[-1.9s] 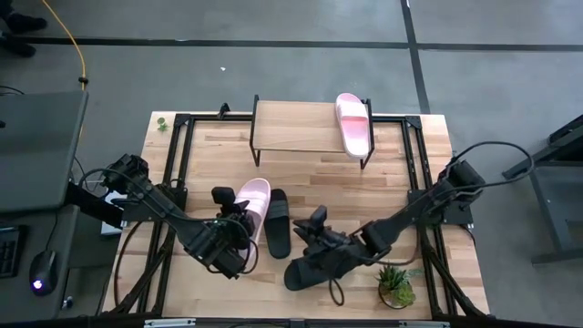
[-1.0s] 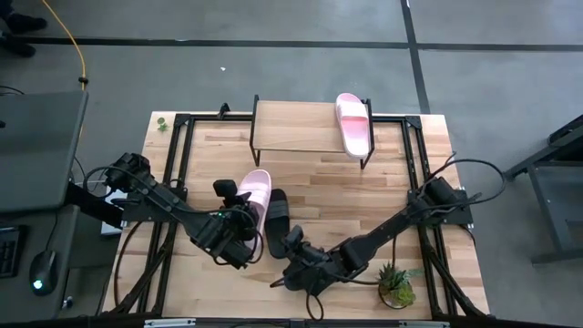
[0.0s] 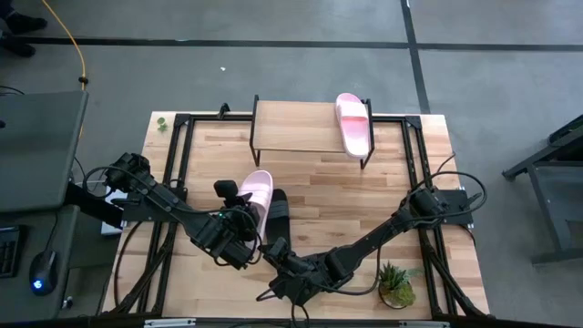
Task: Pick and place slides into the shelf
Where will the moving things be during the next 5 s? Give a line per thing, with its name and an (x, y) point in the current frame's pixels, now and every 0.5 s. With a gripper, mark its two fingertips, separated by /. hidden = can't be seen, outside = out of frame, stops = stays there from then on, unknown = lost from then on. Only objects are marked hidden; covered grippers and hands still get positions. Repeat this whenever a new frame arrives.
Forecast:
pink slide: (254, 215) (257, 213) (259, 210) (259, 210) (259, 210) (258, 210) (257, 210) (258, 212) (262, 213) (265, 212) (268, 211)
robot's left gripper: (252, 194)/(252, 195) (254, 195)/(254, 197) (257, 198)/(258, 200) (257, 199)/(258, 200) (257, 199)/(258, 200) (257, 199)/(257, 200) (255, 197)/(256, 199) (253, 197)/(254, 202) (252, 194)/(255, 204) (244, 199)/(247, 210) (239, 206)/(242, 217)
robot's right gripper: (263, 256)/(258, 247) (260, 252)/(256, 243) (260, 253)/(255, 244) (260, 251)/(256, 242) (259, 249)/(256, 244) (258, 249)/(257, 246) (260, 245)/(258, 242) (259, 245)/(258, 241) (260, 244)/(259, 241) (262, 240)/(261, 237) (266, 240)/(265, 236)

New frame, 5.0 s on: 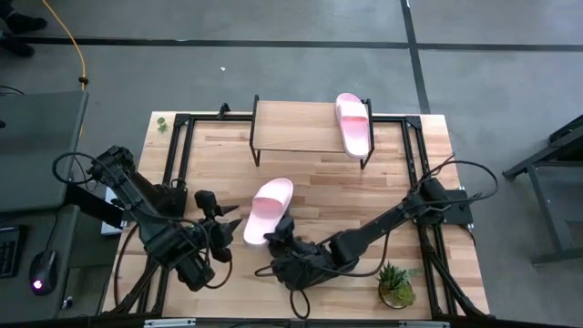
pink slide: (268, 211) (271, 199) (282, 171) (295, 136) (300, 117) (303, 113) (309, 110) (313, 113) (316, 121) (319, 125) (322, 124)
robot's left gripper: (239, 206)/(242, 217) (238, 200)/(241, 211) (232, 187)/(237, 197) (219, 164)/(227, 174) (226, 151)/(233, 162) (229, 148)/(236, 158) (228, 141)/(235, 151) (247, 146)/(253, 157) (251, 150)/(255, 162) (254, 157)/(257, 169) (254, 158)/(257, 170)
robot's right gripper: (266, 240)/(265, 236) (269, 222)/(269, 219) (284, 192)/(283, 187) (299, 154)/(298, 149) (302, 135)/(302, 130) (311, 122)/(310, 117) (316, 121)/(315, 116) (314, 125)/(314, 121) (323, 138)/(322, 134) (326, 144)/(325, 140) (330, 142)/(330, 138)

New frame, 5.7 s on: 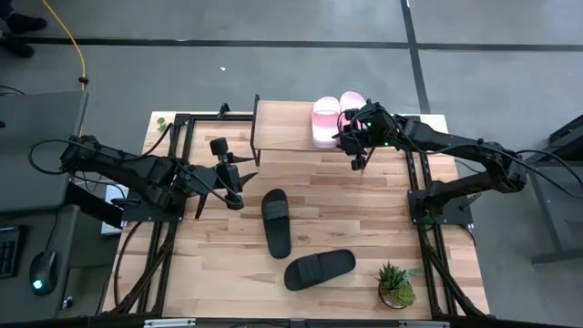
robot's left gripper: (254, 159)/(257, 171) (254, 159)/(257, 171) (253, 160)/(257, 172) (253, 160)/(256, 172) (253, 160)/(256, 172) (255, 162)/(258, 174) (255, 163)/(257, 175) (256, 168)/(258, 180) (259, 186)/(259, 198) (265, 207)/(263, 218) (261, 221)/(259, 233)
robot's right gripper: (333, 144)/(333, 138) (338, 149)/(337, 141) (340, 149)/(339, 136) (344, 154)/(343, 140) (344, 157)/(343, 143) (346, 156)/(346, 141) (345, 156)/(347, 142) (333, 172)/(333, 158) (331, 182)/(332, 168) (322, 202)/(321, 187) (317, 211)/(316, 196)

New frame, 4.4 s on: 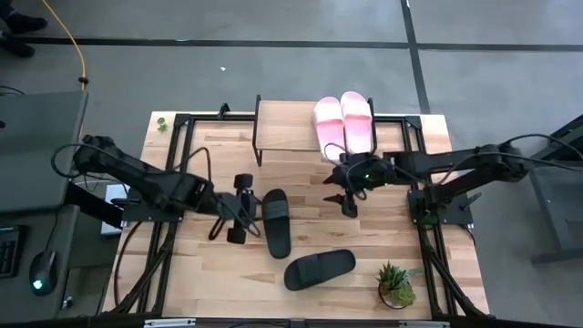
robot's left gripper: (266, 205)/(264, 217) (262, 220)/(260, 231) (264, 224)/(262, 235) (265, 225)/(264, 236) (266, 223)/(265, 233) (269, 221)/(268, 231) (271, 212)/(271, 222) (271, 204)/(272, 214) (271, 207)/(272, 211) (271, 209)/(271, 209) (268, 203)/(268, 203)
robot's right gripper: (323, 199)/(323, 184) (318, 211)/(317, 195) (317, 210)/(316, 195) (318, 213)/(317, 198) (319, 218)/(318, 203) stops

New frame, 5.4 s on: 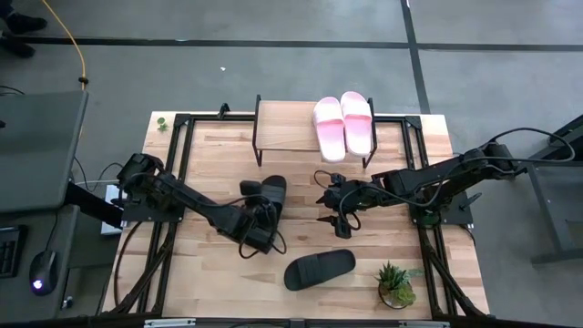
black slide: (268, 210) (266, 203) (265, 197) (267, 180) (277, 159) (284, 140) (283, 129) (282, 123) (279, 120) (275, 123) (270, 121)
robot's left gripper: (266, 197)/(266, 198) (262, 191)/(262, 191) (261, 184)/(261, 185) (263, 172)/(263, 172) (257, 137)/(257, 137) (276, 117)/(276, 117) (275, 116)/(275, 116) (276, 111)/(276, 111) (270, 106)/(270, 106) (264, 110)/(264, 110) (258, 107)/(258, 107)
robot's right gripper: (317, 220)/(316, 204) (317, 210)/(316, 195) (319, 195)/(319, 181) (318, 195)/(319, 180) (317, 196)/(318, 181) stops

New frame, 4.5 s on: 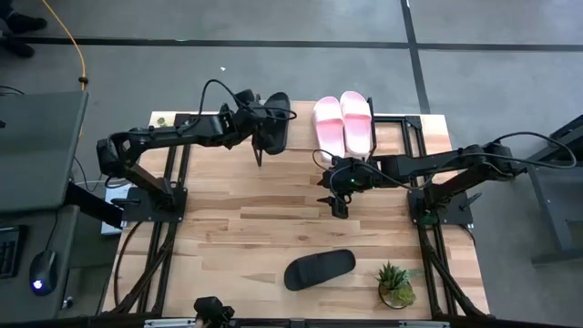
robot's left gripper: (264, 110)/(264, 110) (258, 107)/(258, 107) (252, 108)/(253, 110) (256, 111)/(257, 113) (259, 111)/(260, 112) (250, 100)/(255, 108) (251, 101)/(257, 111) (251, 109)/(257, 120) (260, 116)/(266, 127) (268, 129)/(272, 140) (266, 150)/(271, 163)

